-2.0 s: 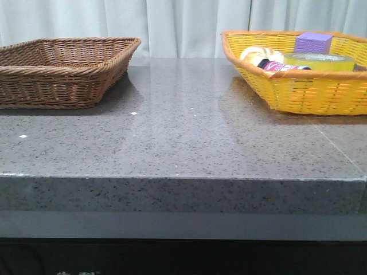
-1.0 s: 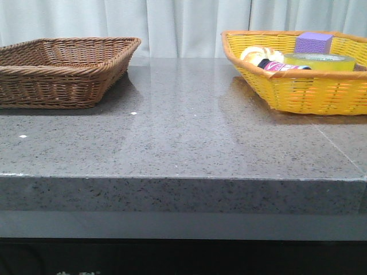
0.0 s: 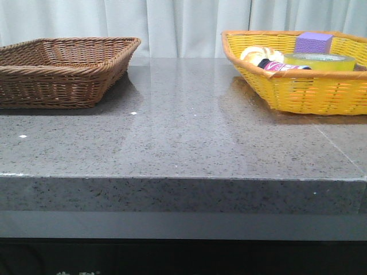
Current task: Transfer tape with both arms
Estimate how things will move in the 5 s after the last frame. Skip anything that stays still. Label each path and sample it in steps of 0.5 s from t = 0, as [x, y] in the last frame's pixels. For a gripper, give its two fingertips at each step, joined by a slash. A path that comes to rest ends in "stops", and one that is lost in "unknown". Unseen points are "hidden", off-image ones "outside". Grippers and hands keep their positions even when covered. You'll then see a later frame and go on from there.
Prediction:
yellow tape roll: [319, 73] [319, 73] [319, 73] [319, 73] [319, 73] [319, 73] [322, 56] [328, 20] hidden [173, 50] [173, 76]
robot's right gripper: outside outside outside outside [354, 17]/outside [329, 51]/[357, 53] [333, 68]/[346, 69] [349, 1]/[362, 3] outside [193, 27]/[205, 27] [186, 83]/[198, 81]

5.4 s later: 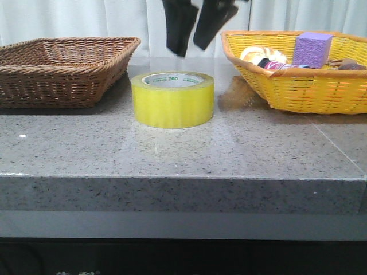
yellow tape roll: [173, 100] [173, 100] [173, 100] [173, 100] [173, 100] [173, 100] [173, 100] [173, 99] [174, 84] [156, 21] [128, 24]
robot's left gripper: outside outside outside outside outside [167, 26]/[173, 41] [185, 91]/[190, 106] [174, 105]/[178, 116] [177, 101]/[180, 107] [170, 24]/[177, 28] [107, 11]/[117, 14]
robot's right gripper: [176, 49]/[199, 48] outside outside outside stops

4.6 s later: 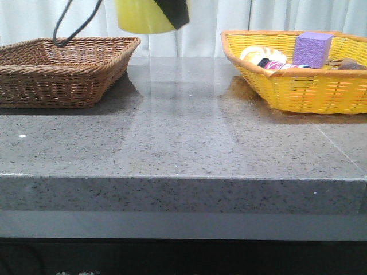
yellow tape roll: [153, 8] [123, 27] [93, 47] [63, 66] stops
robot's left gripper: [162, 15]/[170, 20] [95, 11]/[105, 13] [73, 43]/[83, 45] [74, 60]/[94, 64] outside outside outside outside stops

